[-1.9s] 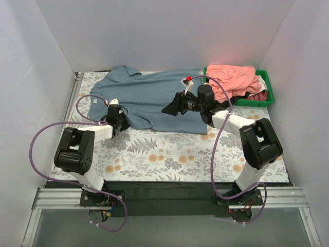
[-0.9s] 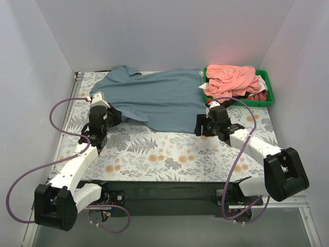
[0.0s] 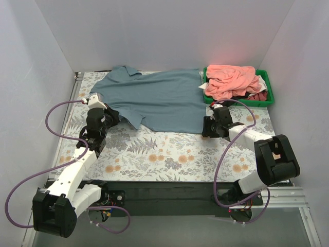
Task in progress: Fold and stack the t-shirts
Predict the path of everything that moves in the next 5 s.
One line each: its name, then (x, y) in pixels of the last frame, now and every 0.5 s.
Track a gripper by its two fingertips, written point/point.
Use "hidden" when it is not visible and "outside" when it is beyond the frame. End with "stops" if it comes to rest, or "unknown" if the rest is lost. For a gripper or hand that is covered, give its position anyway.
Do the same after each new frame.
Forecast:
blue-grey t-shirt: (151, 99) (151, 100) (152, 104) (153, 107) (153, 107) (153, 107) (153, 108) (153, 107) (152, 104) (151, 100) (151, 99)
robot's left gripper: (116, 112)/(117, 111) (115, 112)/(116, 111) (112, 113)/(113, 113) (111, 117)/(113, 116) (112, 112)/(113, 111) (109, 117)/(110, 117) (108, 120)/(110, 119) (112, 107)/(113, 106) (109, 102)/(110, 101) (103, 95)/(104, 94) (98, 88)/(100, 87)
robot's right gripper: (202, 134)/(210, 134) (204, 134)/(204, 134) (206, 142)/(206, 142) (208, 146)/(208, 146) (206, 136)/(206, 136) (208, 143)/(208, 143) (210, 143)/(210, 143) (206, 133)/(206, 133) (206, 120)/(206, 120) (204, 108)/(204, 108) (205, 106)/(205, 106)

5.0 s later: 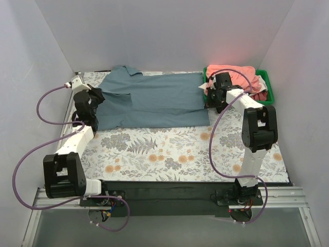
blue-grey t-shirt: (151, 99) (150, 99) (148, 99) (148, 99) (148, 99) (148, 99) (148, 100) (148, 101) (147, 108) (146, 111) (146, 111)
robot's left gripper: (98, 89)/(100, 89) (101, 86)/(103, 85) (94, 88)/(106, 80) (98, 117)/(110, 108) (94, 125)/(104, 115) (91, 119)/(102, 110) (120, 110)/(131, 103) (119, 115)/(130, 108) (112, 129)/(124, 122) (116, 112)/(128, 105) (132, 107)/(143, 102)
robot's right gripper: (205, 107)/(205, 107) (204, 102)/(204, 102) (196, 98)/(205, 99) (169, 108)/(177, 105) (178, 117)/(187, 116) (181, 116)/(189, 115) (185, 116)/(194, 116) (188, 123)/(197, 123) (185, 140)/(194, 138) (184, 130)/(194, 128) (183, 134)/(193, 133)

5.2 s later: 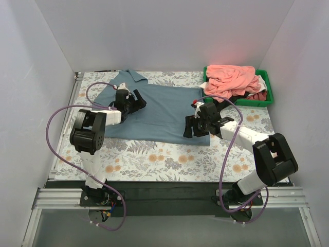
blue-grey t-shirt: (146, 111) (146, 111) (146, 111) (145, 112) (145, 115) (145, 118) (145, 118) (144, 121) (144, 128) (144, 130) (144, 131)
robot's left gripper: (135, 107)/(146, 102) (138, 104)/(149, 99) (119, 118)/(128, 111) (113, 127)/(122, 118) (110, 136)/(120, 127) (104, 118)/(114, 109) (116, 116)/(125, 108) (114, 123)/(123, 115) (110, 135)/(119, 126) (112, 125)/(122, 117) (120, 116)/(131, 109)
robot's right gripper: (184, 135)/(194, 134) (184, 136)/(193, 134) (182, 134)/(191, 132) (183, 135)/(192, 133) (183, 138)/(192, 136) (185, 133)/(196, 130) (180, 130)/(189, 128) (180, 133)/(189, 130) (180, 142)/(189, 139) (180, 140)/(190, 137) (176, 137)/(185, 134)

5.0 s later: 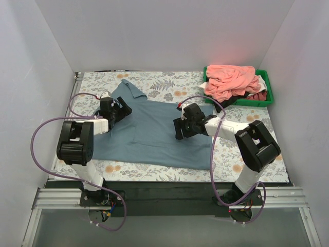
blue-grey t-shirt: (144, 131) (144, 134) (144, 139) (144, 143) (144, 144) (144, 144) (144, 144) (144, 144) (144, 144) (144, 144) (144, 141)
robot's left gripper: (120, 116)/(131, 109) (119, 120)/(129, 113) (117, 128)/(127, 121) (116, 134)/(127, 126) (112, 97)/(124, 90) (110, 93)/(121, 86) (108, 92)/(119, 85) (110, 98)/(120, 91) (112, 95)/(119, 91) (115, 94)/(117, 92) (116, 92)/(117, 92)
robot's right gripper: (176, 137)/(185, 134) (176, 139)/(185, 136) (176, 144)/(185, 140) (177, 147)/(186, 144) (191, 114)/(202, 113) (204, 112)/(214, 113) (206, 114)/(211, 115) (208, 115)/(208, 115) (206, 115)/(207, 115) stops

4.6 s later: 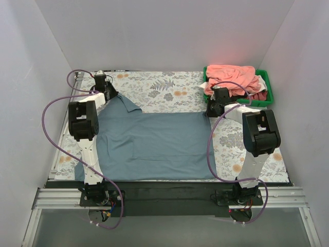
blue-grey t-shirt: (144, 144) (144, 139) (144, 135) (144, 133) (144, 134) (144, 133) (143, 130) (143, 128) (143, 128) (144, 132) (144, 133)
robot's left gripper: (115, 94)/(117, 93) (116, 89)/(117, 88) (118, 74)/(119, 73) (119, 77)/(120, 76) (120, 82)/(121, 82) (118, 78)/(119, 78) (116, 73)/(117, 72) (111, 74)/(112, 73) (106, 83)/(106, 82) (103, 102)/(103, 101) (100, 110)/(100, 109)
robot's right gripper: (206, 114)/(206, 114) (206, 113)/(206, 113) (208, 101)/(208, 101) (208, 104)/(209, 104) (207, 109)/(211, 110) (209, 108)/(209, 108) (209, 105)/(209, 105) (208, 94)/(208, 94) (210, 109)/(210, 109) (211, 117)/(211, 117) (210, 121)/(210, 121)

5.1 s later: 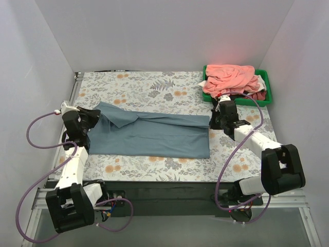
robot's left gripper: (98, 111)/(99, 110) (96, 116)/(96, 115) (97, 124)/(97, 123) (89, 134)/(97, 120) (92, 118)/(99, 105) (90, 102)/(97, 90) (89, 102)/(97, 92) (91, 104)/(99, 94) (93, 106)/(99, 99) (96, 107)/(100, 102) (98, 106)/(99, 105)
robot's right gripper: (210, 123)/(210, 123) (210, 125)/(215, 125) (180, 121)/(184, 119) (157, 122)/(161, 119) (178, 113)/(182, 112) (199, 116)/(204, 115) (206, 117)/(211, 117) (205, 121)/(210, 121) (206, 120)/(207, 120) stops

